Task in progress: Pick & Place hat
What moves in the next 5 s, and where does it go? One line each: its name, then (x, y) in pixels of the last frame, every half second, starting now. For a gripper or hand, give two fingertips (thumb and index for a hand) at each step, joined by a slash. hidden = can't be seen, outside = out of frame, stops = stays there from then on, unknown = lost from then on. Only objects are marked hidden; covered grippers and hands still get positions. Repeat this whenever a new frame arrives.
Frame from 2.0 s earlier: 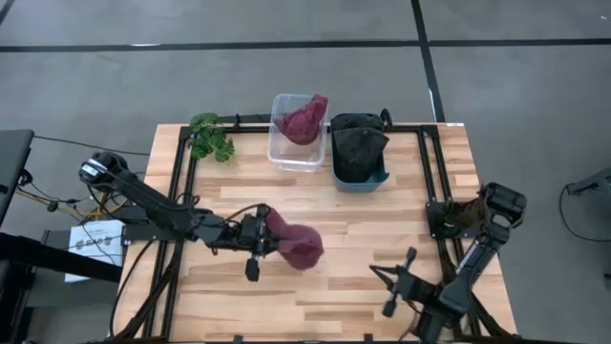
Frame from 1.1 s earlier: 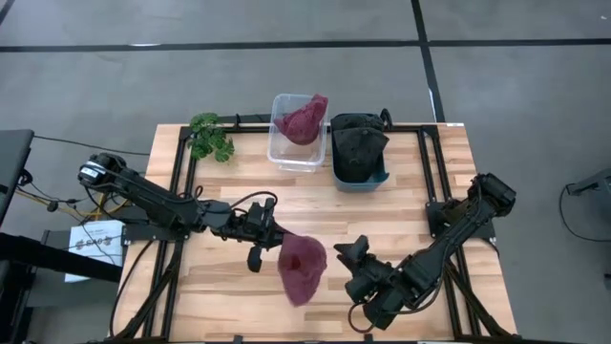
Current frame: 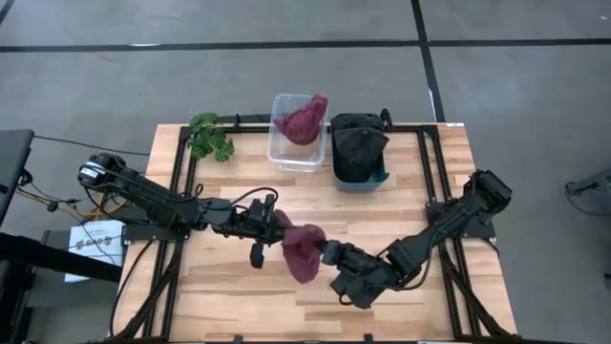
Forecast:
maroon fabric hat: (302, 249) (301, 260) (321, 258) (325, 233) (320, 194) (315, 154) (306, 144) (297, 140) stops
robot's left gripper: (298, 234)/(298, 234) (298, 232)/(298, 234) (288, 193)/(293, 204) (291, 224)/(292, 236) (283, 213)/(286, 220) (272, 194)/(274, 202) (269, 175)/(271, 182) (267, 171)/(270, 178) (270, 163)/(272, 170) (282, 148)/(284, 153) (269, 126)/(273, 131)
robot's right gripper: (319, 246)/(315, 244) (321, 252)/(320, 252) (326, 252)/(326, 252) (328, 243)/(328, 243) (337, 217)/(337, 217) (340, 135)/(340, 135) (313, 110)/(313, 110) (310, 130)/(310, 130) (310, 122)/(310, 120) (307, 128)/(307, 120) (315, 119)/(316, 105)

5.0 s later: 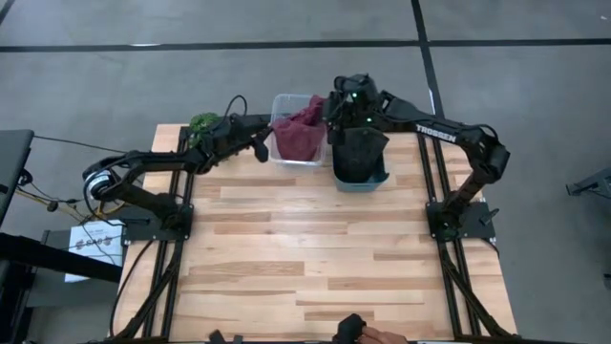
maroon fabric hat: (304, 121) (303, 120) (292, 123) stops
human hand: (359, 338)/(363, 328) outside outside outside outside (344, 330)/(339, 312) (342, 340)/(336, 329) outside outside outside outside
robot's left gripper: (269, 126)/(273, 131) (281, 141)/(284, 146) (280, 135)/(282, 140) (277, 138)/(279, 144) (280, 167)/(281, 174) (279, 169)/(281, 176) (280, 164)/(282, 170) (291, 155)/(293, 161) (286, 150)/(289, 156) (284, 160)/(286, 166) (268, 199)/(267, 206)
robot's right gripper: (315, 119)/(316, 105) (339, 156)/(336, 148) (345, 170)/(344, 163) (334, 166)/(334, 159) (315, 152)/(314, 150) (299, 116)/(299, 115) (300, 127)/(300, 127) (312, 130)/(312, 130) (348, 156)/(348, 156) (371, 196)/(372, 196) (373, 210)/(373, 210)

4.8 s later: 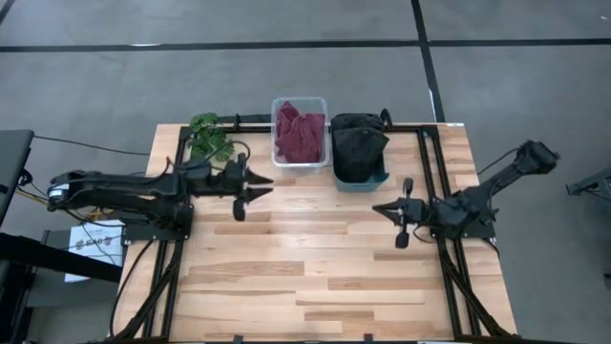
robot's left gripper: (274, 181)/(274, 188) (265, 219)/(262, 226) (270, 182)/(270, 188) (253, 174)/(253, 180) (247, 183)/(246, 190) (246, 184)/(244, 191) (227, 213)/(222, 220) (239, 230)/(235, 237) (235, 215)/(231, 222) (235, 209)/(231, 215) (232, 215)/(228, 222)
robot's right gripper: (372, 207)/(372, 207) (375, 212)/(375, 212) (378, 205)/(378, 205) (384, 201)/(385, 201) (387, 207)/(387, 207) (387, 206)/(387, 205) (390, 213)/(390, 212) (392, 221)/(392, 221) stops

